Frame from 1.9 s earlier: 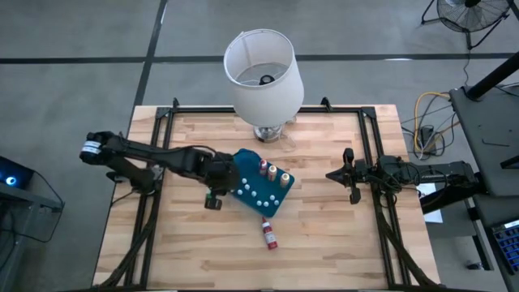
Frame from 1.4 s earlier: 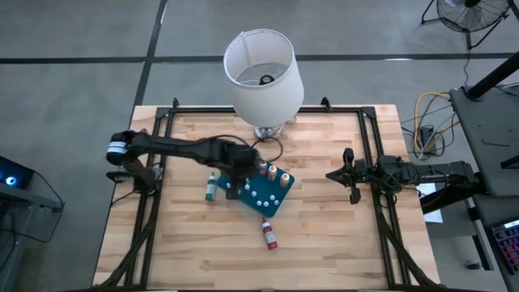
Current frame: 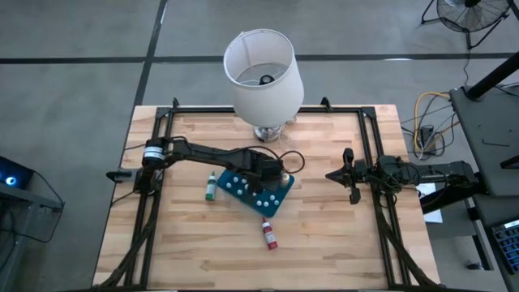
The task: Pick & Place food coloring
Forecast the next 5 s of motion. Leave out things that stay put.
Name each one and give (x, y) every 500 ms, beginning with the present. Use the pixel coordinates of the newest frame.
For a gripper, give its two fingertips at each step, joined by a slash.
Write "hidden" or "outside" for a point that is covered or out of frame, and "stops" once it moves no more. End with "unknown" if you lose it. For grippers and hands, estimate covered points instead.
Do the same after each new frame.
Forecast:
robot's left gripper: (265, 184)/(264, 186) (265, 188)/(264, 190) (266, 189)/(265, 191) (265, 191)/(264, 192) (264, 188)/(263, 190) (267, 186)/(266, 188) (266, 190)/(264, 192) (265, 192)/(264, 194) (264, 195)/(262, 196) stops

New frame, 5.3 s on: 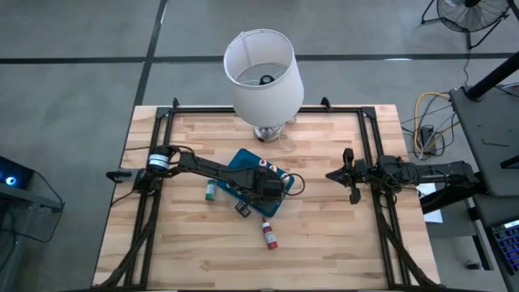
robot's left gripper: (265, 196)/(263, 198) (265, 195)/(262, 198) (265, 194)/(262, 196) (266, 192)/(263, 195) (264, 189)/(261, 192) (249, 181)/(247, 185) (230, 176)/(230, 180) (223, 178)/(224, 182) (216, 165)/(219, 167) (210, 161)/(219, 164) (207, 163)/(216, 165)

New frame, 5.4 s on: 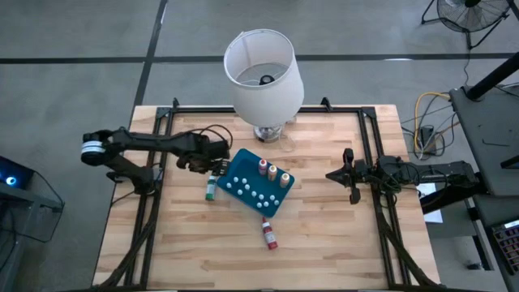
robot's left gripper: (209, 169)/(218, 171) (210, 174)/(219, 177) (211, 178)/(220, 180) (210, 178)/(219, 179) (208, 177)/(217, 178) (207, 178)/(216, 179) (205, 180)/(214, 180) (207, 179)/(212, 179) (206, 181)/(212, 182) (209, 178)/(213, 178) (203, 165)/(207, 165)

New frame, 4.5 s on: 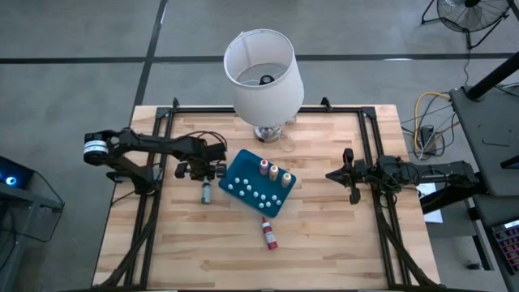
green food coloring bottle: (206, 191) (212, 179) (223, 172) (237, 170) (243, 166) (242, 161) (241, 161) (239, 165) (239, 165) (242, 164) (245, 162)
robot's left gripper: (209, 178)/(213, 178) (203, 165)/(207, 165) (223, 155)/(226, 155) (240, 154)/(243, 156) (245, 149)/(247, 152) (243, 140)/(246, 143) (242, 148)/(245, 151) (239, 152)/(242, 155) (236, 149)/(239, 152) (243, 151)/(246, 154) (246, 150)/(249, 153)

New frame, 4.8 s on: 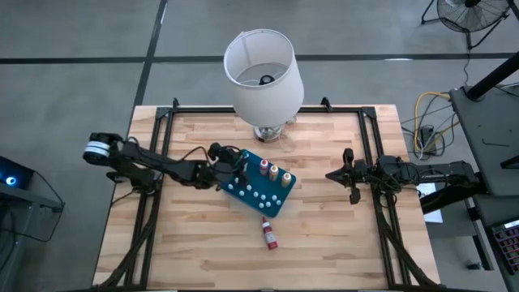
robot's left gripper: (245, 151)/(248, 154) (247, 149)/(250, 152) (252, 150)/(255, 153) (254, 152)/(257, 154) (254, 151)/(257, 154) (254, 151)/(257, 154) (253, 151)/(258, 155) (254, 151)/(259, 155) (254, 151)/(259, 155) (253, 157)/(257, 162) (244, 156)/(249, 162)

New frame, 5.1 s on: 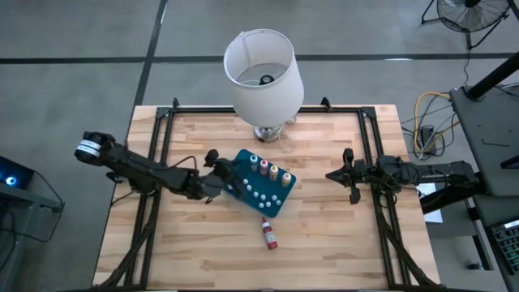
robot's left gripper: (243, 159)/(248, 165) (248, 194)/(248, 202) (250, 219)/(248, 227) (263, 229)/(262, 237) (265, 229)/(268, 235) (267, 232)/(271, 233) (271, 231)/(274, 233) (276, 218)/(279, 220) (273, 212)/(277, 213) (289, 232)/(295, 234) (284, 226)/(291, 226)

